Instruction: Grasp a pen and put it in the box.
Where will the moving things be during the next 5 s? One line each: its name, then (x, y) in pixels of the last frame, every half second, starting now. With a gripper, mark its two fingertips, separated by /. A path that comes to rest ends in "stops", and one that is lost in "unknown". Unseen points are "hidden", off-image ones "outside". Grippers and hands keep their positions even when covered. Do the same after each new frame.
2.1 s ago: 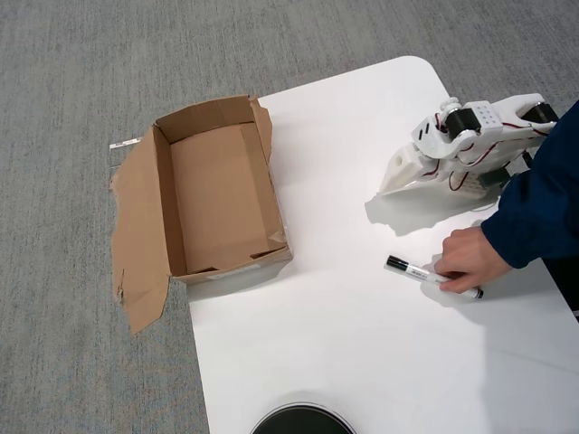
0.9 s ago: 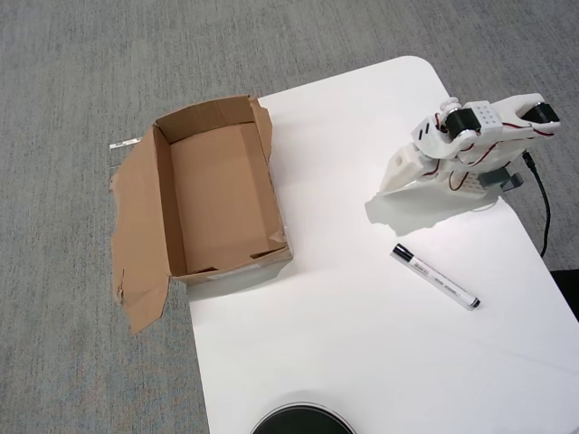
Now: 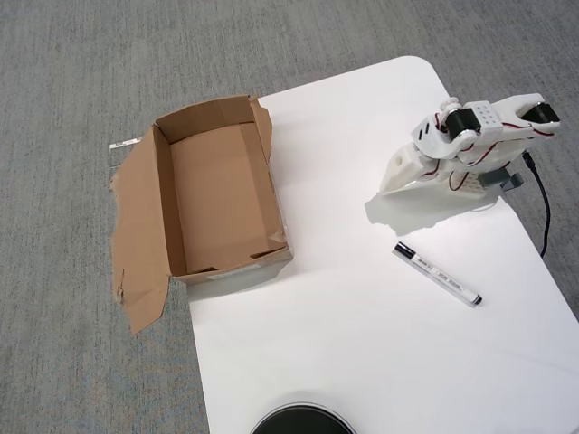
gripper: (384, 189)/(384, 189) (384, 189)/(384, 189) (384, 189)/(384, 189) (384, 189)/(384, 189) (384, 189)/(384, 189) (384, 193)/(384, 193) (402, 208)/(402, 208) (433, 219)/(433, 219) (438, 223)/(438, 223) stops

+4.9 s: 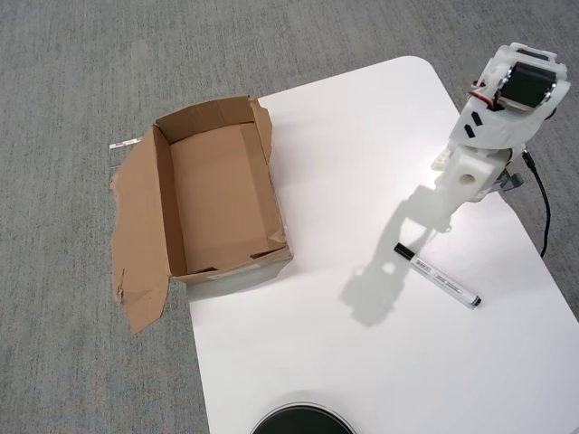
gripper: (440, 218)/(440, 218) (436, 235)/(436, 235) (432, 242)/(432, 242) (436, 273)/(436, 273) (435, 274)/(436, 272) (434, 274)/(440, 256) (431, 275)/(438, 258) (419, 284)/(426, 268) (420, 271)/(428, 256) (419, 268)/(427, 252) (419, 266)/(426, 251)

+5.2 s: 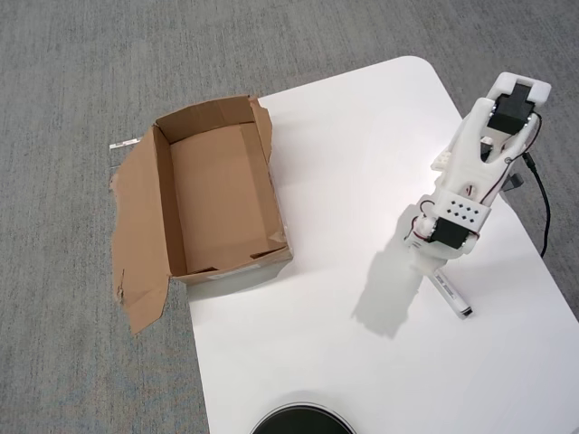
white marker with black cap: (437, 276) (437, 277) (436, 278) (428, 285) (414, 297) (358, 294) (295, 234) (245, 197) (226, 198) (231, 201) (236, 205)
gripper: (419, 264)/(426, 248) (414, 275)/(421, 260) (415, 275)/(417, 270) (414, 280)/(416, 275) (393, 295)/(395, 291) (333, 281)/(337, 280) (278, 216)/(281, 215) (220, 181)/(224, 181) (207, 170)/(212, 170) (218, 179)/(223, 179) (224, 188)/(228, 188)

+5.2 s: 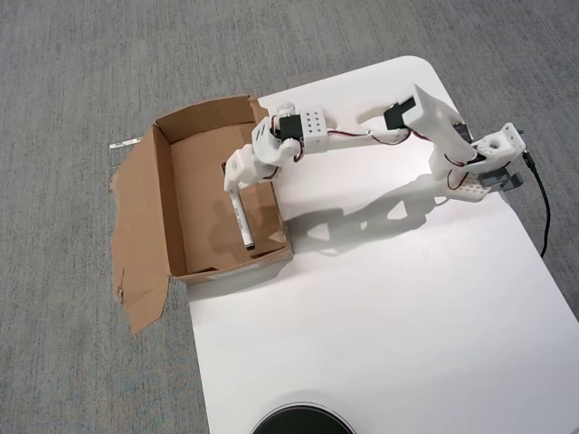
white marker with black cap: (238, 206) (242, 215) stops
gripper: (224, 189)/(232, 189) (221, 186)/(232, 185) (225, 158)/(237, 159) (279, 128)/(290, 131) (337, 120)/(345, 123) (364, 140)/(373, 143) (368, 151)/(375, 155) (364, 172)/(372, 176) (367, 181)/(375, 183) (382, 190)/(392, 190) (385, 189)/(386, 189)

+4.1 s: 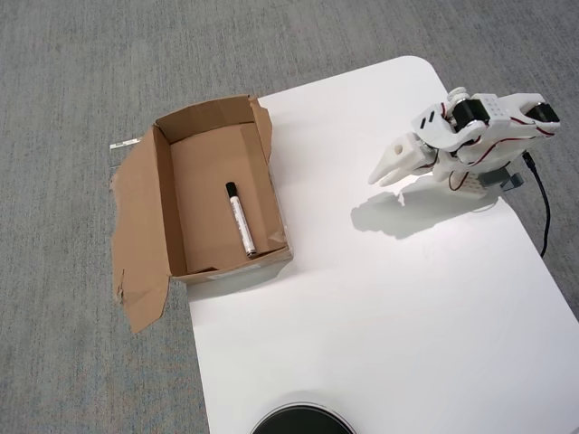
gripper: (367, 181)/(375, 183) (384, 190)/(391, 190) (385, 189)/(386, 189) stops

